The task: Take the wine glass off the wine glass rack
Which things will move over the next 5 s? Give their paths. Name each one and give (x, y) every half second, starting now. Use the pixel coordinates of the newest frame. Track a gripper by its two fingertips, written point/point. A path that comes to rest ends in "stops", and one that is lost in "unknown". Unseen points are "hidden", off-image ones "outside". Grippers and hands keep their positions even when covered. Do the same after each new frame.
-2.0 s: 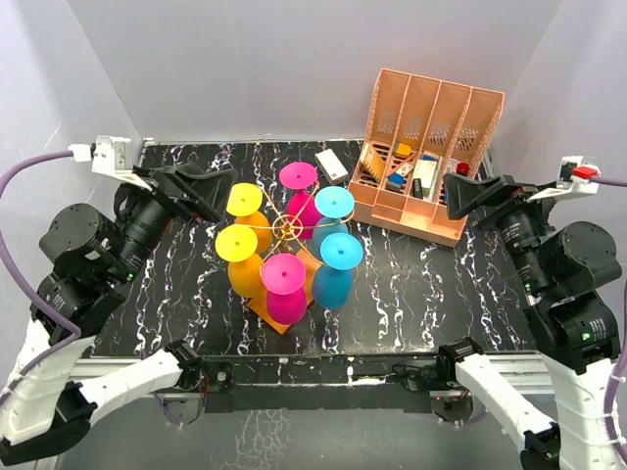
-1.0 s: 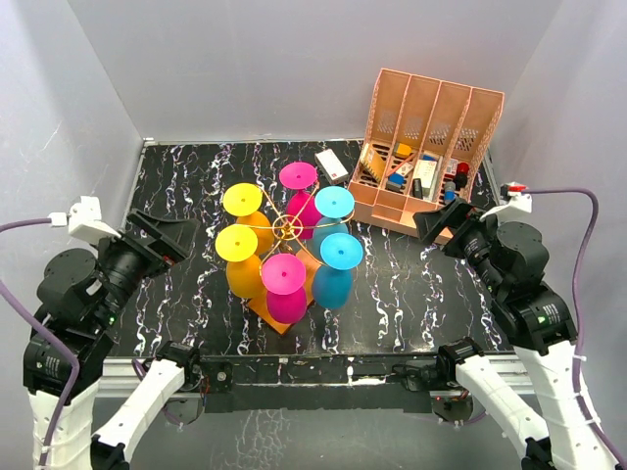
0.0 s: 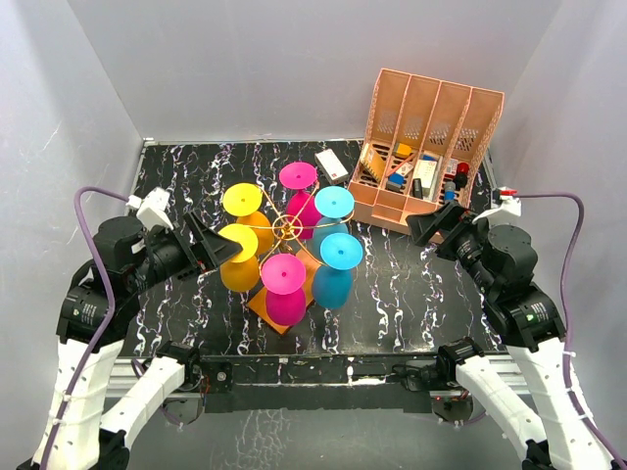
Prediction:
yellow plastic wine glass: (239, 258) (237, 259) (234, 259) (226, 249) (221, 247) (219, 253) (224, 252) (233, 248) (241, 247) (246, 251) (217, 271)
robot's left gripper: (218, 256)/(239, 245) (218, 250)/(233, 243) (219, 247)/(227, 243) (217, 244)/(221, 242) (218, 243)/(220, 242) (219, 242)/(219, 241) (220, 233)/(220, 233) (228, 227)/(228, 227) (240, 229)/(241, 229) (244, 238)/(244, 238) (218, 266)/(218, 265)

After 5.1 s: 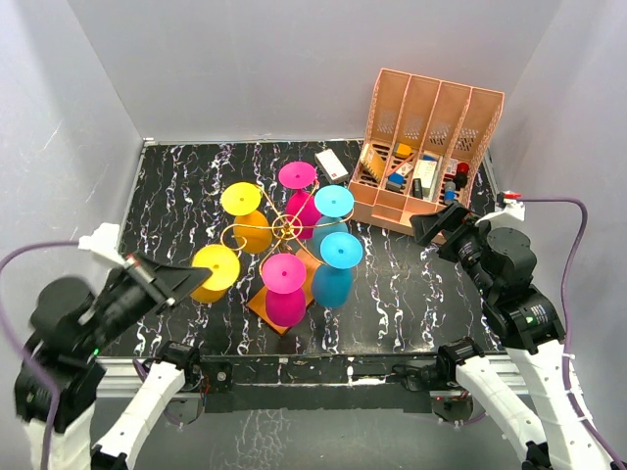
yellow plastic wine glass: (213, 274) (136, 246) (196, 210) (255, 196) (263, 192) (276, 196) (317, 190) (371, 176) (398, 212) (426, 249) (414, 258)
robot's left gripper: (209, 268)/(209, 268) (125, 257)/(125, 257) (202, 210)/(201, 210) (207, 209)/(206, 210) (211, 200)/(210, 200) (208, 208)/(206, 208) (223, 209)/(189, 218) (230, 224)/(198, 234) (212, 230)/(208, 247) (202, 245)/(210, 262) (177, 259)/(193, 280)
robot's right gripper: (412, 216)/(443, 229) (409, 214)/(437, 226) (388, 216)/(408, 207) (371, 199)/(360, 177) (342, 211)/(316, 188) (305, 217)/(295, 210) (331, 217)/(328, 215) (384, 190)/(383, 188) (432, 203)/(435, 204) (418, 249)/(421, 251) (407, 248)/(410, 249)

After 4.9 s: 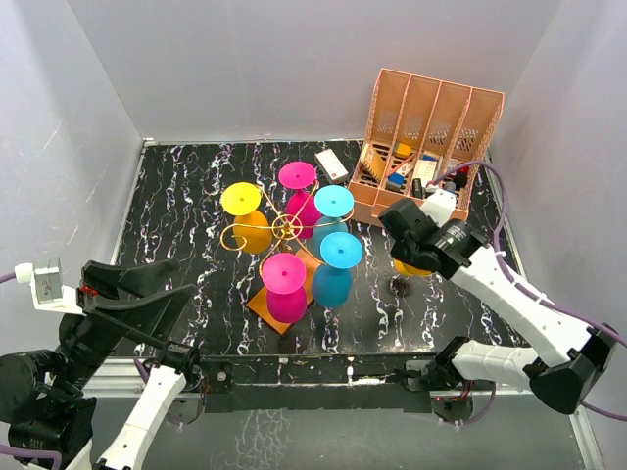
yellow plastic wine glass: (412, 259) (427, 247) stops
robot's left gripper: (178, 258)/(193, 280) (173, 261)/(191, 283) (170, 263)/(188, 286) (168, 265)/(187, 288) (167, 267)/(186, 290) (195, 257)/(211, 267) (224, 260)/(236, 254) (232, 252)/(246, 242) (206, 223)/(231, 209) (227, 210)/(248, 197) (228, 205)/(241, 197)
robot's right gripper: (403, 250)/(406, 251) (413, 236)/(416, 238) (414, 237)/(416, 238) (411, 235)/(415, 237) (405, 231)/(425, 238) (418, 205)/(456, 219) (431, 215)/(470, 226) (433, 213)/(473, 223) (432, 213)/(472, 223) stops

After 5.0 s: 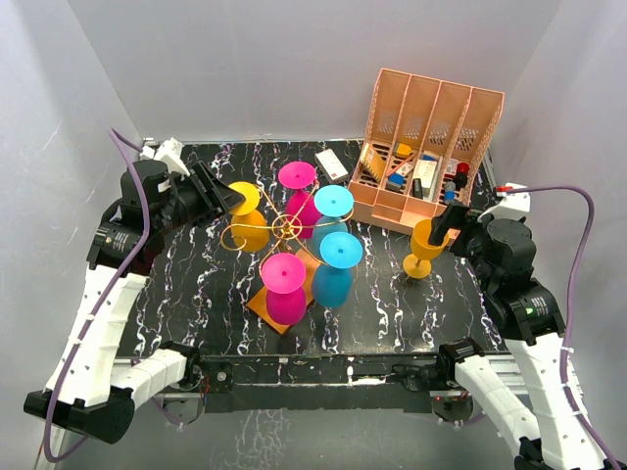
yellow plastic wine glass: (246, 217) (242, 218) (237, 216) (234, 214) (246, 209) (251, 211) (223, 233) (165, 250) (212, 234) (256, 219) (262, 232)
robot's left gripper: (228, 205)/(241, 197) (231, 200)/(235, 197) (234, 195)/(235, 194) (235, 189)/(235, 189) (247, 183)/(247, 183) (249, 187)/(250, 186) (225, 212)/(225, 212) (152, 231)/(153, 231) (179, 203)/(179, 203) (218, 229)/(218, 229) (214, 240)/(213, 241)
robot's right gripper: (434, 218)/(475, 227) (435, 218)/(475, 227) (435, 219)/(476, 227) (440, 219)/(482, 228) (441, 219)/(482, 229) (441, 216)/(482, 226) (436, 217)/(476, 226) (432, 218)/(471, 227) (418, 215)/(452, 219) (389, 217)/(391, 191) (360, 214)/(342, 192)

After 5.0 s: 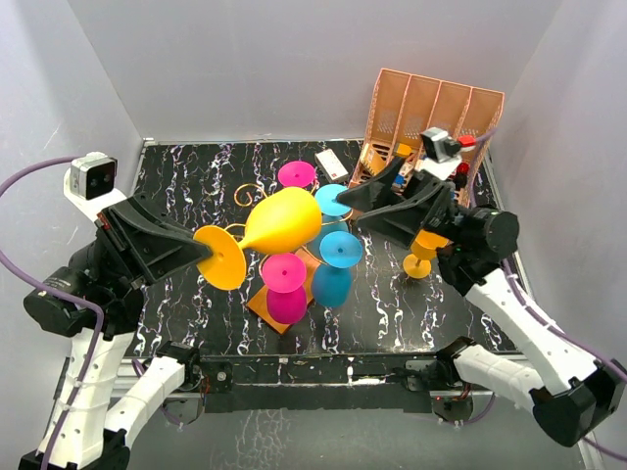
yellow plastic wine glass: (263, 233) (267, 232) (275, 234) (311, 221) (347, 207) (392, 203) (438, 242) (424, 267) (413, 276) (413, 273) (412, 271)
robot's left gripper: (213, 240)/(212, 241) (216, 235)/(215, 236) (213, 232)/(212, 233) (220, 229)/(214, 232) (234, 216)/(213, 237) (221, 225)/(214, 253) (222, 223)/(222, 250) (216, 223)/(222, 246) (210, 233)/(218, 255) (207, 236)/(216, 254) (204, 240)/(214, 255)
robot's right gripper: (356, 216)/(337, 195) (305, 250)/(285, 235) (319, 247)/(309, 240) (320, 246)/(316, 243) (350, 237)/(348, 232) (402, 210)/(404, 208) (439, 245)/(442, 246) (411, 265)/(414, 265) (396, 275)/(399, 276) (401, 267)/(404, 267) (397, 264)/(400, 264)

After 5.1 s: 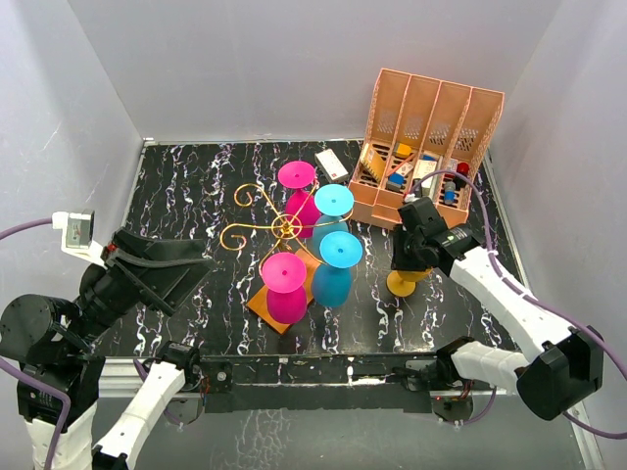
robot's left gripper: (204, 240)/(214, 255) (206, 240)/(216, 250) (199, 247)/(218, 233) (203, 257)/(223, 238) (229, 253)/(245, 231) (237, 267)/(250, 250) (237, 268)/(250, 255) (226, 261)/(244, 251) (221, 253)/(240, 244) stops
robot's right gripper: (393, 266)/(401, 266) (379, 265)/(409, 266) (381, 263)/(416, 263) (385, 262)/(420, 261) (390, 260)/(425, 259) (392, 246)/(427, 245) (378, 224)/(404, 230) (368, 229)/(388, 239) (357, 241)/(373, 245) (349, 245)/(358, 247) (349, 245)/(355, 246)

